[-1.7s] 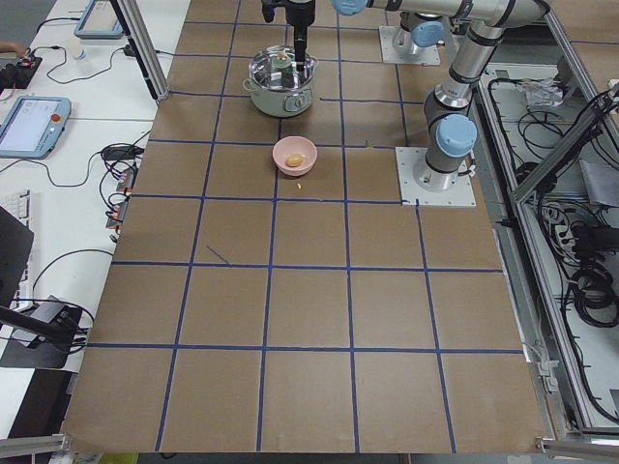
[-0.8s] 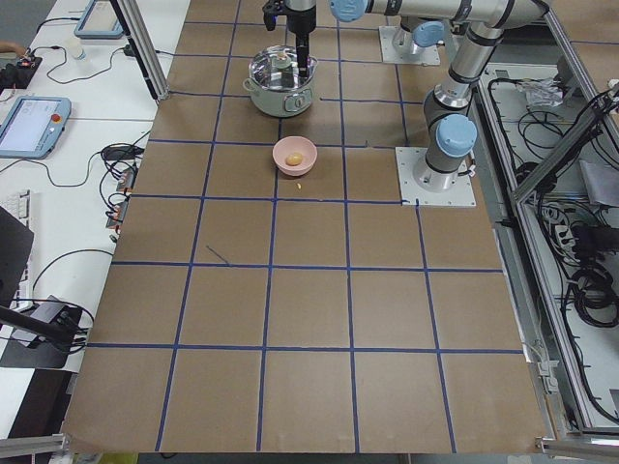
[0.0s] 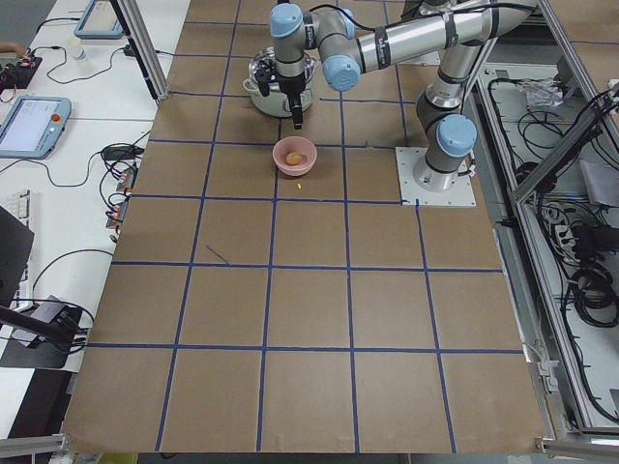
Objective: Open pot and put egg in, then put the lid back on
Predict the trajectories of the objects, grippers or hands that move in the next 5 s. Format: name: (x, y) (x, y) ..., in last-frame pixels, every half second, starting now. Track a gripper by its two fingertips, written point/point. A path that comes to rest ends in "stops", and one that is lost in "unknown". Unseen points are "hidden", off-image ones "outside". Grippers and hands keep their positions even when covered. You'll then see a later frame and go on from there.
glass pot lid: (282, 67) (282, 67) (282, 67) (282, 67) (282, 67) (282, 67) (282, 66) (281, 63) (280, 47) (278, 27) (277, 7)
robot's left gripper: (299, 127)/(295, 108) (297, 147)/(292, 128) (299, 156)/(294, 137) (298, 158)/(293, 138) (299, 163)/(293, 145) (300, 164)/(293, 146) (300, 166)/(294, 148) (297, 168)/(291, 150) stops
robot's right gripper: (280, 31)/(285, 17) (278, 49)/(284, 35) (280, 61)/(285, 46) (282, 64)/(286, 51) (282, 64)/(285, 54) (280, 64)/(283, 54) (279, 63)/(281, 55) (277, 60)/(279, 52) (270, 38)/(272, 31) (268, 12)/(271, 5) outside

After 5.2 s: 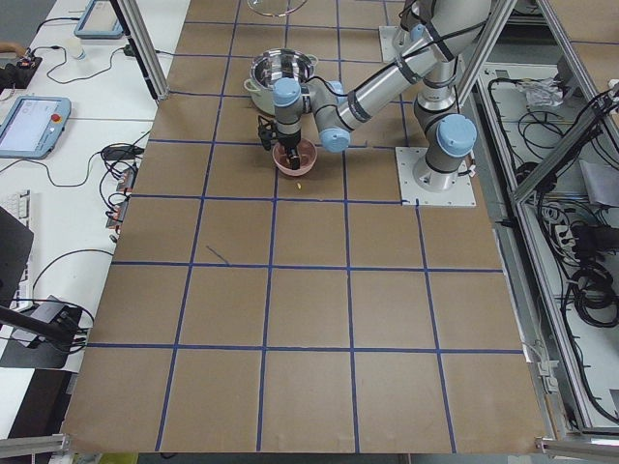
brown egg: (294, 160) (294, 160) (294, 160) (294, 159) (293, 158) (293, 158) (291, 130) (288, 101) (286, 72) (284, 73) (283, 77)
robot's left gripper: (295, 170)/(289, 153) (296, 170)/(290, 152) (296, 169)/(291, 154) (295, 169)/(291, 155) (295, 166)/(292, 157) (295, 165)/(292, 155) (290, 150)/(287, 141) (281, 114)/(280, 105) (281, 78)/(280, 68) (279, 75)/(278, 67) (280, 84)/(280, 77)

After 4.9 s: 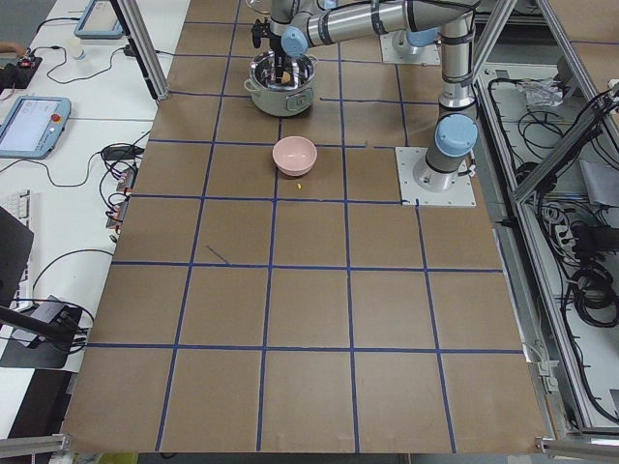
glass pot lid: (274, 0) (274, 0) (274, 0) hidden hidden hidden (283, 48) (283, 54) (284, 60) stops
robot's left gripper: (279, 82)/(279, 75) (281, 88)/(281, 80) (280, 85)/(281, 73) (282, 73)/(281, 57) (293, 70)/(291, 50) (300, 69)/(297, 48) (302, 71)/(303, 53) (288, 71)/(289, 52) stops
robot's right gripper: outside outside outside outside (276, 2)/outside (277, 26)/(278, 19) (280, 40)/(281, 34) (283, 47)/(283, 41) (284, 52)/(283, 46) stops

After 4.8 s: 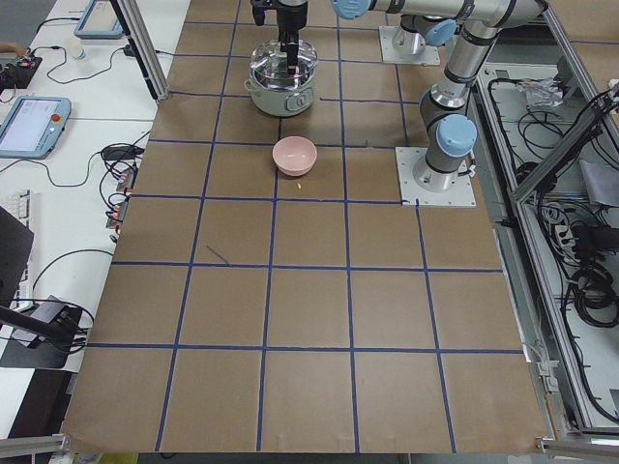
robot's right gripper: (283, 52)/(281, 45) (283, 54)/(281, 47) (284, 57)/(282, 50) (283, 59)/(281, 52) (283, 60)/(281, 53) (283, 60)/(281, 53) (283, 60)/(281, 53) (283, 59)/(281, 51) (281, 56)/(278, 47) (274, 27)/(273, 16) (277, 0)/outside

